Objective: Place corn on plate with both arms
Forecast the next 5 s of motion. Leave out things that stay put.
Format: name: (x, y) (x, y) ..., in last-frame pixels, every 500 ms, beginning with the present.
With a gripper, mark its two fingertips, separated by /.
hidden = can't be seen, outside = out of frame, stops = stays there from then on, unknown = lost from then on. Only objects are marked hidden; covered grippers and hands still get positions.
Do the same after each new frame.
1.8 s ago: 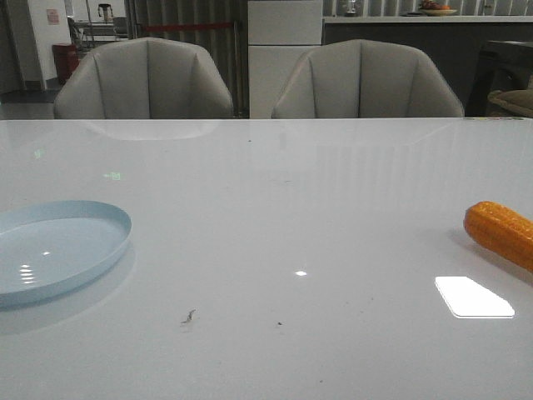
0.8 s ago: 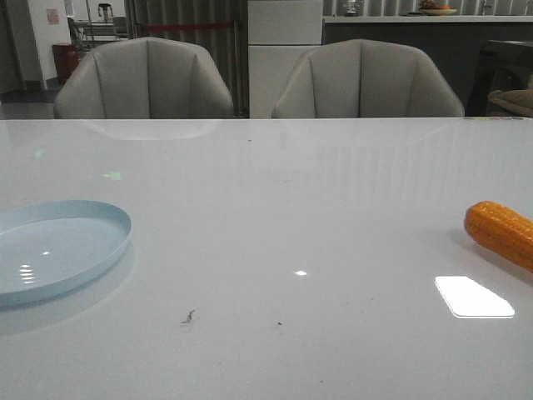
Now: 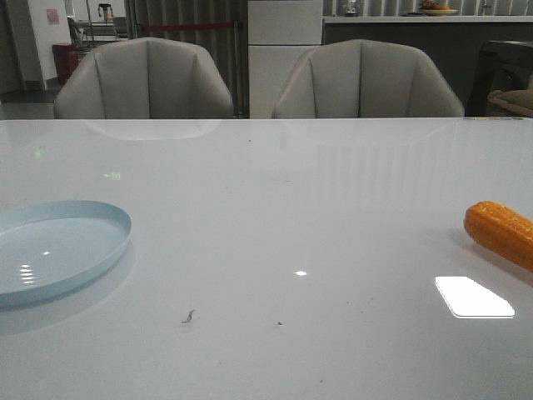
light blue plate: (35, 252) (35, 252) (35, 252) (35, 252) (35, 252) (37, 252) (40, 252) (42, 252) (56, 213) (121, 158) (234, 175)
robot's left gripper: outside outside outside outside outside outside outside outside outside (27, 131)/(37, 128) (161, 166)/(170, 163)

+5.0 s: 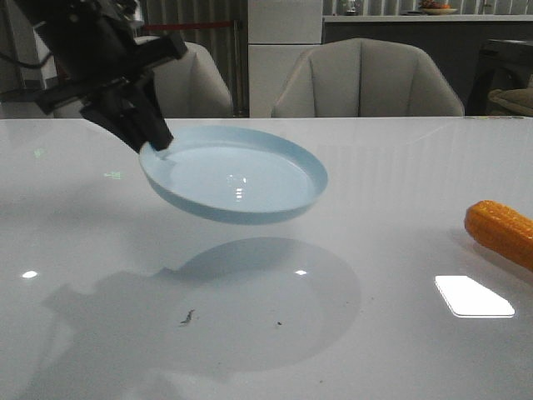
light blue plate: (233, 174) (270, 245) (268, 260) stops
robot's left gripper: (160, 165)/(169, 162) (201, 220)/(211, 219) (201, 216)/(220, 214) (186, 58)/(194, 58) outside outside outside stops
robot's right gripper: outside outside outside outside outside outside outside outside outside (494, 222)/outside (487, 253)/(531, 244)

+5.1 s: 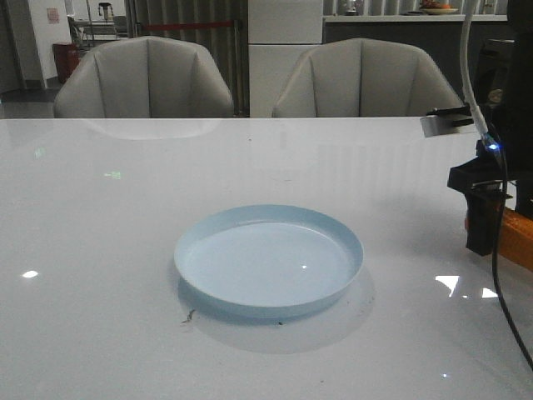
orange corn cob: (520, 241) (514, 208) (424, 132) (311, 167) (279, 226) (272, 243) stops
robot's right gripper: (490, 260)/(529, 252) (481, 228)/(515, 221) (387, 121)/(414, 115) (255, 180)/(280, 167) (235, 246)/(262, 227) (236, 247)/(263, 227) (206, 93)/(244, 87) outside outside outside outside

